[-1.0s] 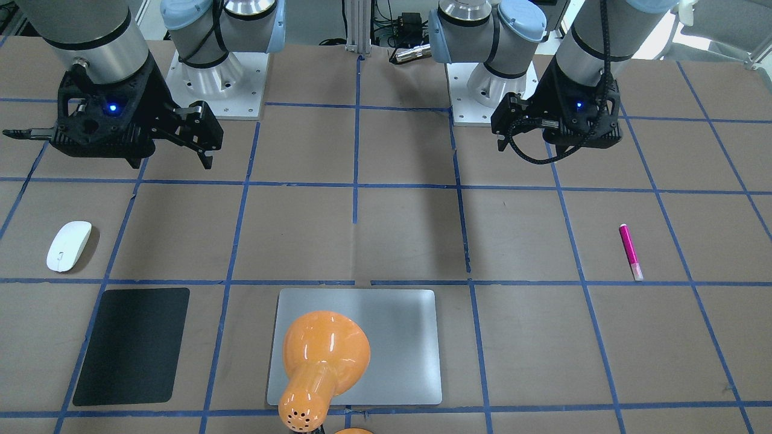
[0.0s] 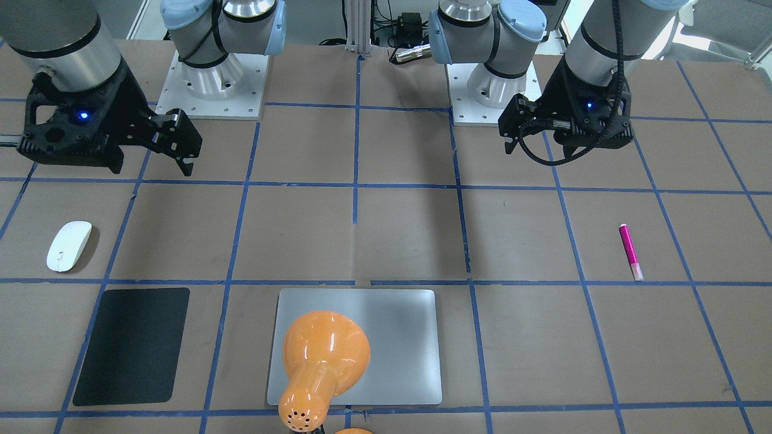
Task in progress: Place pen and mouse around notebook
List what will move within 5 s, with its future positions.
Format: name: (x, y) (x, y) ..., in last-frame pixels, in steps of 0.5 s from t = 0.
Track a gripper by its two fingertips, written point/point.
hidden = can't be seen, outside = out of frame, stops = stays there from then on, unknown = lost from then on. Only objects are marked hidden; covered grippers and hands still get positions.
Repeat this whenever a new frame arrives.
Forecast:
white computer mouse: (69, 246) (69, 246) (69, 246) (69, 246) (69, 246) (70, 246) (71, 246) (51, 261) (23, 280) (76, 315) (129, 344)
pink pen: (631, 252) (631, 252) (631, 252) (631, 252) (631, 252) (631, 252) (631, 252) (634, 249) (639, 245) (614, 254) (574, 261)
robot's left gripper: (563, 154)/(510, 151) (622, 164)/(573, 167) (673, 195)/(629, 195) (660, 237)/(619, 234) (658, 247)/(619, 244) (650, 254)/(614, 250) (642, 254)/(615, 252) (633, 254)/(619, 253) (638, 247)/(631, 247) (636, 256)/(628, 258) (576, 263)/(570, 267)
robot's right gripper: (188, 170)/(123, 168) (158, 176)/(94, 173) (105, 215)/(51, 210) (77, 247)/(29, 242) (76, 256)/(32, 251) (90, 250)/(47, 245) (95, 247)/(56, 243) (72, 248)/(43, 245) (42, 269)/(5, 269) (121, 331)/(86, 334) (151, 340)/(118, 343)

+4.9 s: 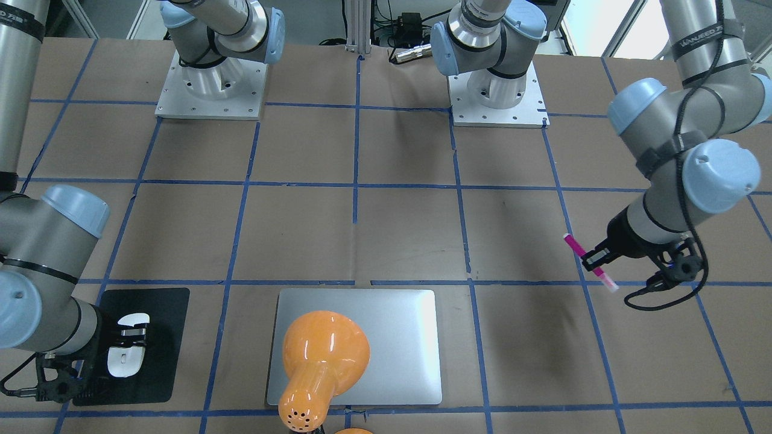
pink pen: (591, 263) (512, 254) (433, 246) (386, 242) (365, 242) (358, 244) stops
robot's left gripper: (596, 262)/(590, 266) (503, 262)/(499, 268) (426, 247)/(423, 253) (386, 239)/(384, 246) (364, 238)/(362, 245) (360, 241)/(359, 248) (360, 241)/(359, 248) (365, 228)/(358, 260) (417, 238)/(392, 269) (500, 236)/(457, 257) (530, 214)/(478, 222)
robot's right gripper: (149, 340)/(115, 343) (160, 335)/(121, 338) (147, 341)/(94, 344) (120, 326)/(60, 329) (133, 230)/(63, 232) (173, 167)/(103, 171) (188, 169)/(121, 171) (217, 178)/(153, 179) (215, 187)/(151, 188) stops

